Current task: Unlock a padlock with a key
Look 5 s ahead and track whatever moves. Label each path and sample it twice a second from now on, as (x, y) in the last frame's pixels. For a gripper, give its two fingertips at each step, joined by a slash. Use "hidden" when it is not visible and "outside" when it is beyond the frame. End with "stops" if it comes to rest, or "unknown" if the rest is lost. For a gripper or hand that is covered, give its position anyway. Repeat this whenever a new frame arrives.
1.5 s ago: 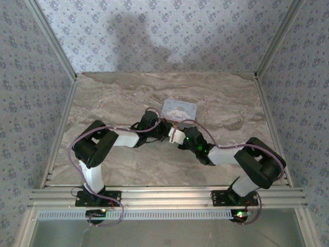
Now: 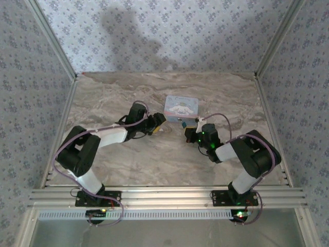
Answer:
light blue cartoon tin box: (181, 110) (181, 110) (182, 110) (178, 112) (173, 115) (171, 117) stops
small blue padlock with key: (184, 124) (182, 126) (181, 127) (179, 129) (178, 131) (177, 133) hidden hidden hidden (175, 134) (174, 134)
robot's left gripper: (160, 125)/(166, 118) (158, 107)/(168, 102) (161, 111)/(172, 108) (157, 118)/(167, 115) (151, 124)/(162, 121) (166, 113)/(173, 111) (166, 117)/(173, 116) stops
robot's right gripper: (186, 128)/(186, 128) (185, 130)/(189, 130) (186, 124)/(193, 126) (183, 118)/(190, 119) (184, 121)/(191, 121) (175, 126)/(182, 124) (172, 128)/(177, 126) (171, 128)/(175, 126) (173, 128)/(176, 127) stops

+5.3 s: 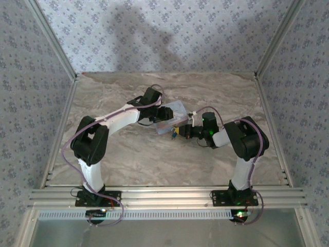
light blue cartoon tin box: (171, 117) (172, 117) (172, 117) (172, 117) (172, 117) (172, 117) (172, 117) (171, 117) (168, 117) (161, 117) (160, 117)
small blue padlock with key: (174, 134) (176, 133) (174, 134) (174, 134) (174, 134) (173, 134) (174, 133) (176, 131) (181, 130) (184, 134) (186, 146)
robot's left gripper: (165, 117)/(172, 115) (165, 117)/(172, 115) (165, 117)/(172, 115) (165, 117)/(172, 115) (165, 117)/(172, 115) (165, 117)/(172, 115) (165, 117)/(172, 115) (165, 117)/(172, 115) (161, 117)/(169, 115) (152, 114)/(162, 111) (137, 110)/(151, 106)
robot's right gripper: (176, 128)/(176, 128) (179, 127)/(179, 127) (182, 123)/(182, 123) (176, 129)/(179, 129) (173, 128)/(176, 128) (174, 128)/(175, 128) (175, 128)/(176, 128) (178, 126)/(178, 126) (185, 125)/(186, 125) (186, 129)/(186, 129) (190, 149)/(190, 149)

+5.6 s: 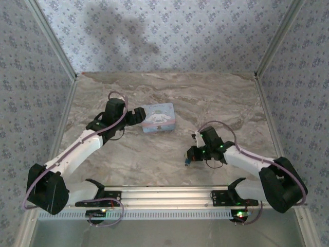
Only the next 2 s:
robot's left gripper: (126, 115)/(141, 111) (120, 114)/(136, 109) (94, 115)/(113, 109) (92, 122)/(111, 120) (98, 120)/(116, 120)
robot's right gripper: (187, 155)/(187, 155) (190, 142)/(194, 141) (218, 119)/(233, 122) (224, 124)/(242, 126) (220, 118)/(238, 119)

